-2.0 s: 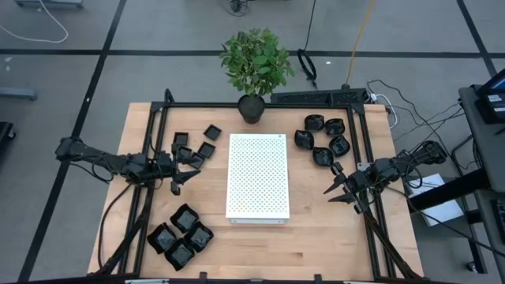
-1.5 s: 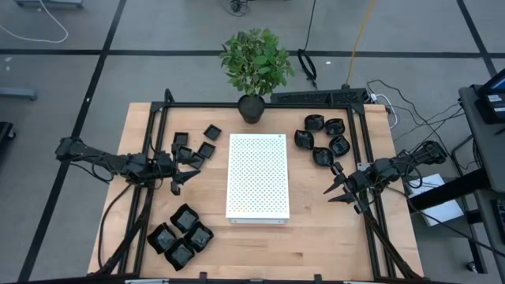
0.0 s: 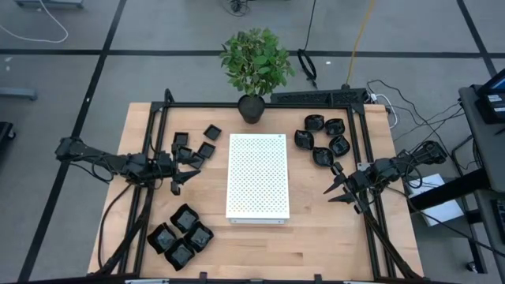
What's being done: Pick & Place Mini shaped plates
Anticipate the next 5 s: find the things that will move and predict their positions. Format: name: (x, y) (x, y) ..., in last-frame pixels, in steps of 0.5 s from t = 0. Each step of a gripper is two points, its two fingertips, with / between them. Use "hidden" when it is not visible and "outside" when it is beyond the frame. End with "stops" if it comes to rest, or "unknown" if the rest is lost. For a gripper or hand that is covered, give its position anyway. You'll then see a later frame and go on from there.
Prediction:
black leaf-shaped mini plate: (335, 127) (335, 127) (335, 127) (335, 127) (335, 127) (335, 127) (334, 127) (332, 127) (331, 127) (329, 125) (321, 120)
black leaf-shaped mini plate: (314, 123) (314, 123) (314, 123) (314, 123) (314, 123) (314, 123) (314, 123) (313, 122) (312, 122) (310, 122) (304, 120)
robot's right gripper: (327, 200)/(324, 194) (334, 195)/(330, 189) (324, 171)/(323, 165) (323, 139)/(332, 133) (332, 132)/(345, 131) (333, 129)/(345, 131) (334, 132)/(346, 135) (333, 130)/(340, 132) (335, 133)/(336, 133) (335, 131)/(335, 131) (330, 120)/(330, 120)

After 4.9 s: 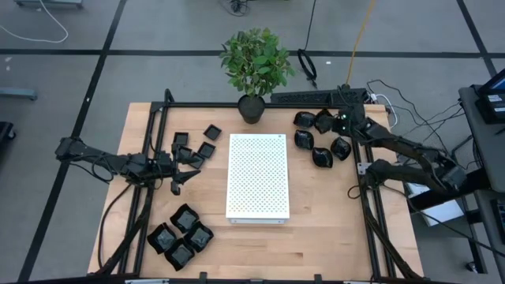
black leaf-shaped mini plate: (324, 121) (306, 112) (287, 125) (275, 143) (272, 148) stops
robot's right gripper: (332, 124)/(332, 124) (316, 108)/(316, 108) (289, 121)/(289, 121) (281, 141)/(281, 141) (281, 143)/(282, 142) (287, 130)/(292, 127) (305, 120)/(315, 118) (311, 122)/(319, 123) (308, 123)/(317, 124) stops

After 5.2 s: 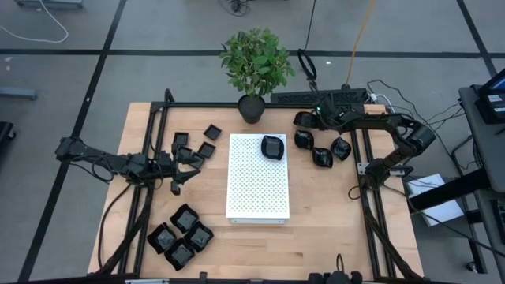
black leaf-shaped mini plate: (304, 120) (302, 120) (302, 120) (297, 120) (297, 121) (301, 121) (296, 121) (290, 100) (272, 121) (270, 148) (272, 147)
robot's right gripper: (312, 122)/(313, 123) (311, 120)/(312, 121) (307, 121)/(314, 122) (304, 118)/(307, 119) (304, 122)/(307, 123) (305, 124)/(307, 125) (304, 120)/(304, 120) (297, 99)/(297, 99) (279, 112)/(279, 112) (274, 140)/(274, 140) (277, 138)/(277, 138)

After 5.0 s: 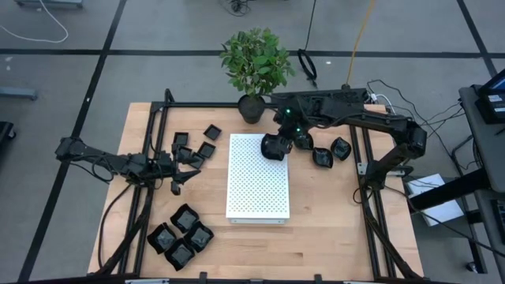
black leaf-shaped mini plate: (303, 140) (303, 140) (303, 140) (303, 140) (303, 140) (304, 140) (305, 140) (305, 128) (294, 133) (282, 139) (271, 144)
robot's right gripper: (277, 138)/(277, 138) (282, 134)/(285, 129) (307, 144)/(311, 139) (299, 149)/(302, 145) (299, 152)/(302, 148) (299, 151)/(300, 150) (298, 147)/(298, 147) (298, 132)/(298, 132) (283, 129)/(283, 129) (270, 146)/(270, 146) (268, 154)/(268, 154)

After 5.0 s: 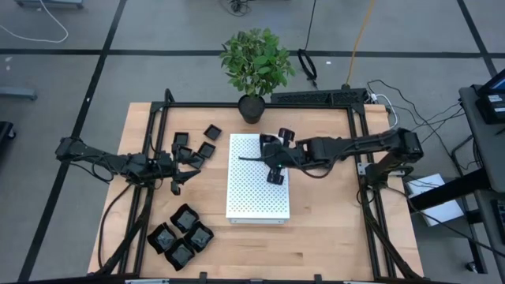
robot's right gripper: (268, 154)/(268, 154) (270, 158)/(270, 157) (266, 160)/(267, 155) (290, 155)/(293, 151) (307, 162)/(311, 159) (311, 167)/(314, 164) (312, 166)/(316, 163) stops

